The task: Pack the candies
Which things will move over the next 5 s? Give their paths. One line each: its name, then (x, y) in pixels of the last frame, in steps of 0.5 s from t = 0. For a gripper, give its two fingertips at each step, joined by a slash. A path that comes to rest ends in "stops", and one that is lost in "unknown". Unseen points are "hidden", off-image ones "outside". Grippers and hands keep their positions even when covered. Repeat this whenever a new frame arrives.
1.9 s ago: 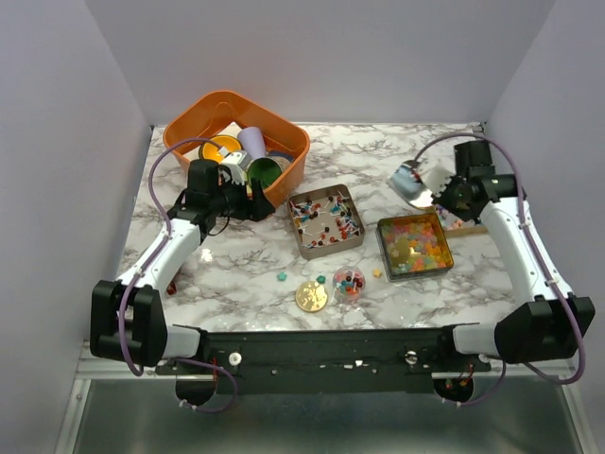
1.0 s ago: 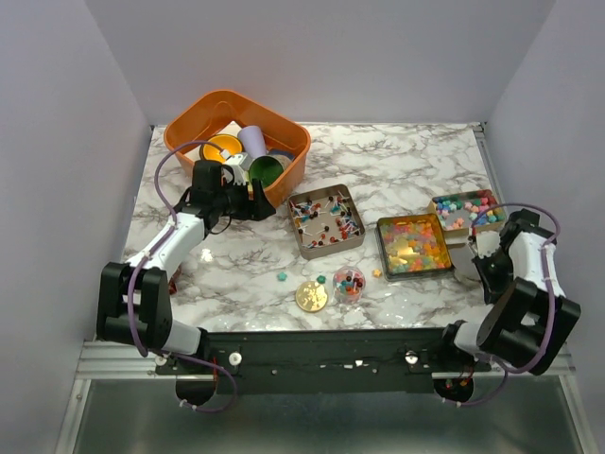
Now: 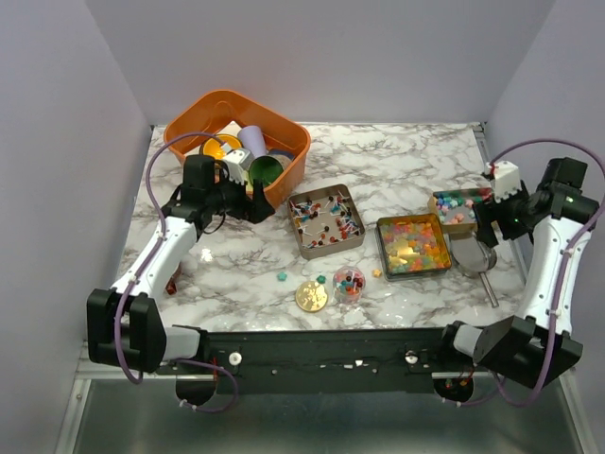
round gold lid: (311, 296) (311, 296) (311, 296) (311, 296) (312, 300) (312, 301) (311, 300) (308, 297) (334, 226) (375, 219) (379, 218)
robot's left gripper: (253, 201)/(274, 210) (228, 212)/(252, 218) (190, 215)/(219, 213) (191, 228)/(220, 226) (192, 226)/(221, 223) (193, 226)/(222, 223) (194, 227)/(222, 224) (195, 228)/(223, 226) (249, 230)/(270, 245) (314, 282)/(326, 310) (334, 279)/(349, 305)
robot's right gripper: (477, 236)/(503, 222) (366, 277)/(360, 240) (318, 310)/(297, 284) (319, 306)/(297, 283) (329, 310)/(307, 287) (328, 310)/(307, 286) (326, 310)/(308, 288) (321, 307)/(306, 285) (345, 242)/(342, 212) (382, 235)/(390, 208) (386, 232)/(396, 207)

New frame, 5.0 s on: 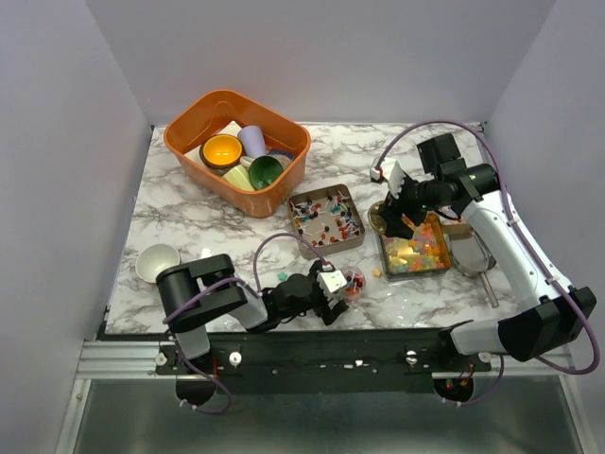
round gold lid: (379, 218) (372, 257) (366, 267) (359, 273) (353, 279) stops
robot's left gripper: (334, 279)/(349, 305) (343, 276)/(357, 300) (343, 276)/(357, 300) (343, 276)/(357, 300) (343, 276)/(357, 300) (343, 276)/(357, 299) (343, 276)/(357, 300) (345, 277)/(359, 301) (345, 277)/(359, 301) stops
robot's right gripper: (386, 232)/(396, 207) (385, 270)/(385, 245) (358, 289)/(348, 265) (355, 292)/(344, 268) (359, 290)/(350, 265) (360, 291)/(352, 266) (385, 301)/(379, 271) (359, 254)/(359, 253) (351, 282)/(351, 282) (345, 280)/(345, 280) (351, 276)/(351, 276)

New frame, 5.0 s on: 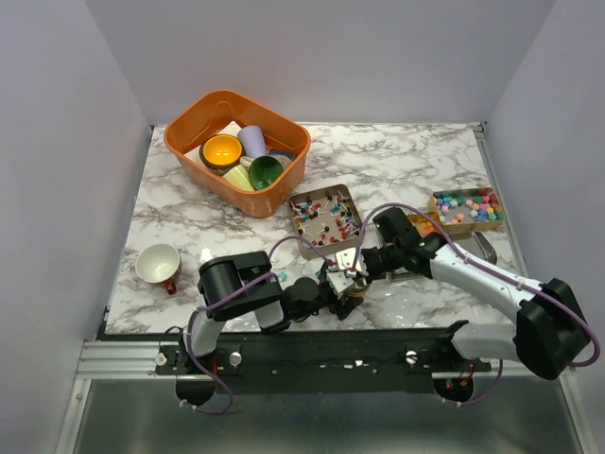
robot's right gripper: (351, 276)/(351, 276) (382, 299)/(371, 268) (369, 285)/(352, 256) (371, 291)/(352, 265) (398, 302)/(382, 273) (377, 271)/(364, 242) (367, 287)/(349, 262) (390, 302)/(373, 274) (386, 289)/(374, 259) (365, 288)/(350, 262) (381, 296)/(367, 268)

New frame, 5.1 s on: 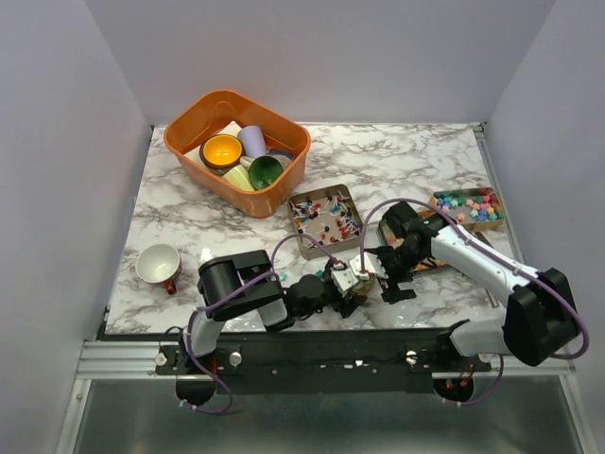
robot's right gripper: (388, 302)/(374, 273) (374, 281)/(364, 252) (368, 288)/(353, 262) (386, 299)/(372, 270) (372, 277)/(363, 248) (369, 288)/(355, 263) (387, 301)/(374, 272) (374, 283)/(364, 254) (368, 290)/(355, 264) (379, 295)/(367, 266) (367, 256)/(363, 226)

